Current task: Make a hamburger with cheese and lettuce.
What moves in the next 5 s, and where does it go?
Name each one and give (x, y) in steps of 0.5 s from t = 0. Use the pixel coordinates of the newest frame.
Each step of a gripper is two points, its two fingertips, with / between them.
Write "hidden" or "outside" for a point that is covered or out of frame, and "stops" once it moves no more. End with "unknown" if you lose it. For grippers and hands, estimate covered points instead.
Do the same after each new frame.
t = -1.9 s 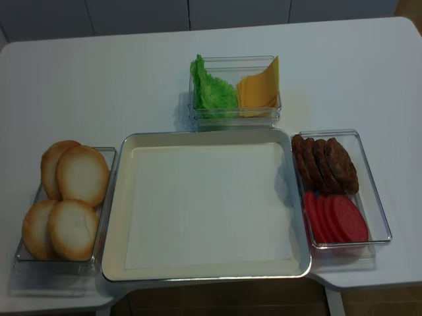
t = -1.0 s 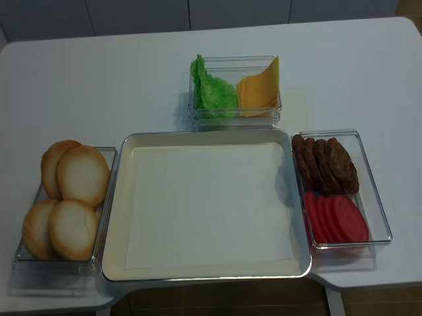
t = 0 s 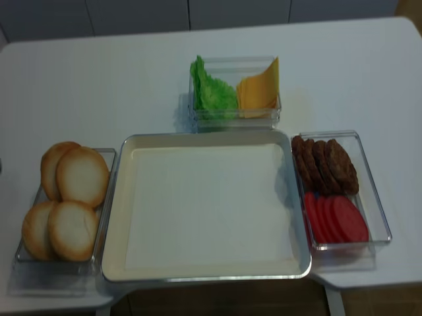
toasted bun slice: (82, 176) (82, 176) (82, 176) (82, 176) (82, 176) (83, 178) (71, 167) (58, 154) (42, 140) (26, 98) (125, 68)
toasted bun slice: (63, 171) (63, 171) (63, 171) (63, 171) (63, 171) (63, 171) (70, 173) (79, 174) (86, 175) (81, 177) (81, 177)
black robot gripper: outside outside outside (46, 140)/(24, 132) (54, 150)/(34, 143) (61, 155)/(44, 150) (54, 146)/(41, 143) (45, 135)/(35, 134) (33, 122)/(27, 123) (6, 78)/(2, 81) (102, 49)/(95, 53)

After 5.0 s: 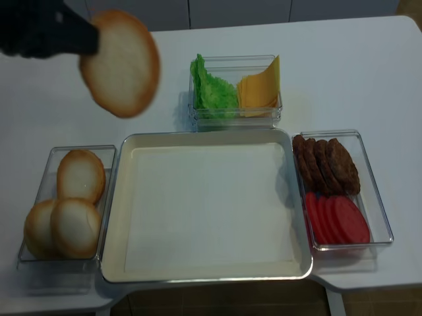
toasted bun slice: (120, 64) (184, 121) (211, 177) (212, 197) (210, 206) (207, 208) (206, 210) stops
black robot gripper: (96, 45)/(89, 49) (166, 102)/(159, 106) (197, 159)/(190, 163) (200, 180)/(193, 184) (199, 189)/(191, 193) (197, 190)/(188, 194) (196, 182)/(178, 184) (157, 154)/(142, 151) (116, 141)/(102, 137) (75, 152)/(58, 153) outside

